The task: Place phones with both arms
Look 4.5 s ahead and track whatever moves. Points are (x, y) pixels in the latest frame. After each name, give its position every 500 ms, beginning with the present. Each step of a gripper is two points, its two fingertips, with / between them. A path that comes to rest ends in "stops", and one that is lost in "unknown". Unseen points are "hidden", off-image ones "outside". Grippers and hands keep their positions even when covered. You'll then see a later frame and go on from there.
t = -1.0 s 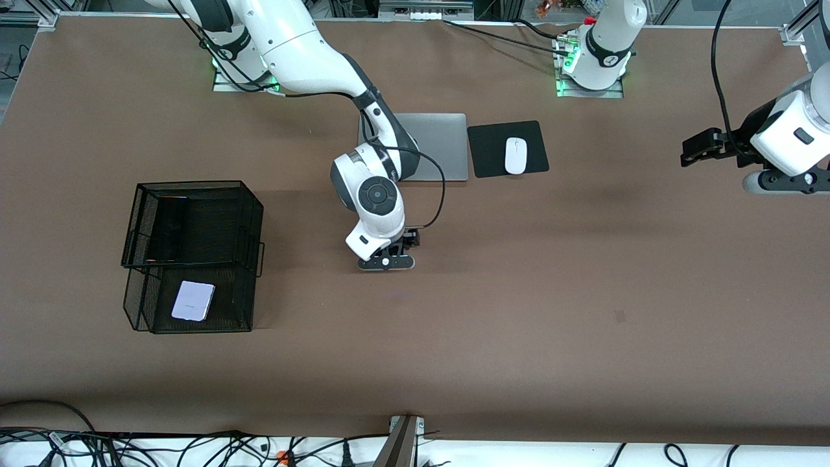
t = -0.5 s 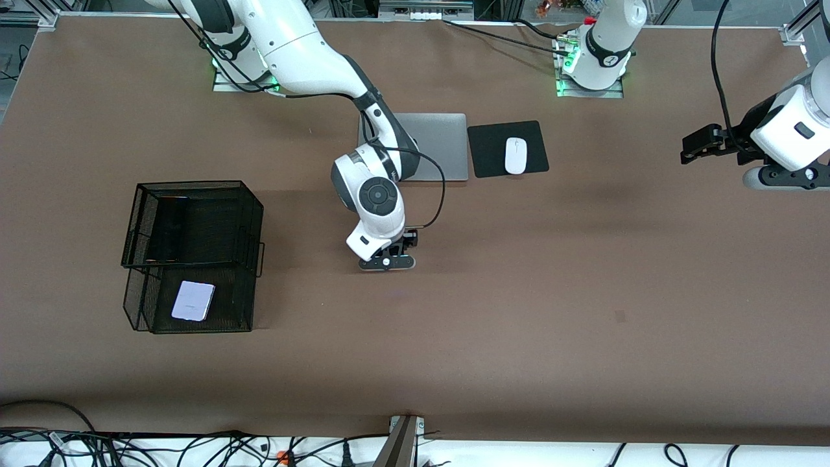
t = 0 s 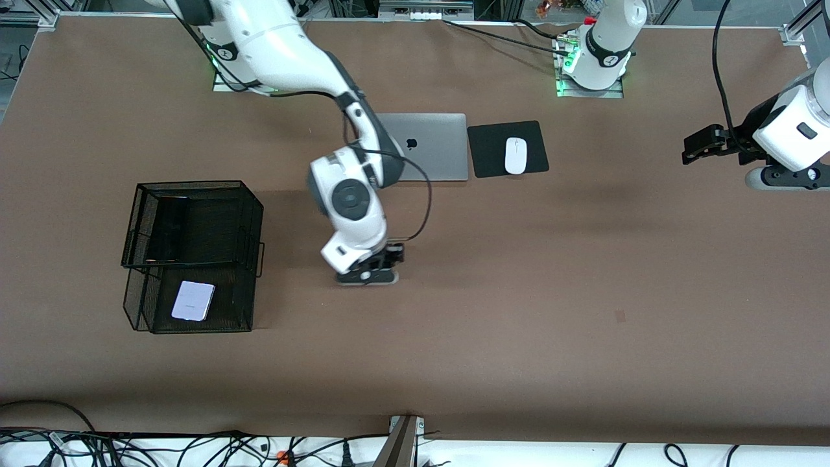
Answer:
black phone: hidden (237, 263) (210, 240) (210, 236) stops
robot's right gripper: (362, 263)/(391, 262) (230, 270)/(264, 271) (198, 242)/(230, 244) (197, 230)/(228, 232) (190, 234)/(226, 237) (159, 246)/(200, 249) (151, 254)/(194, 257) (136, 260)/(180, 266) (118, 247)/(163, 252) (93, 234)/(138, 240)

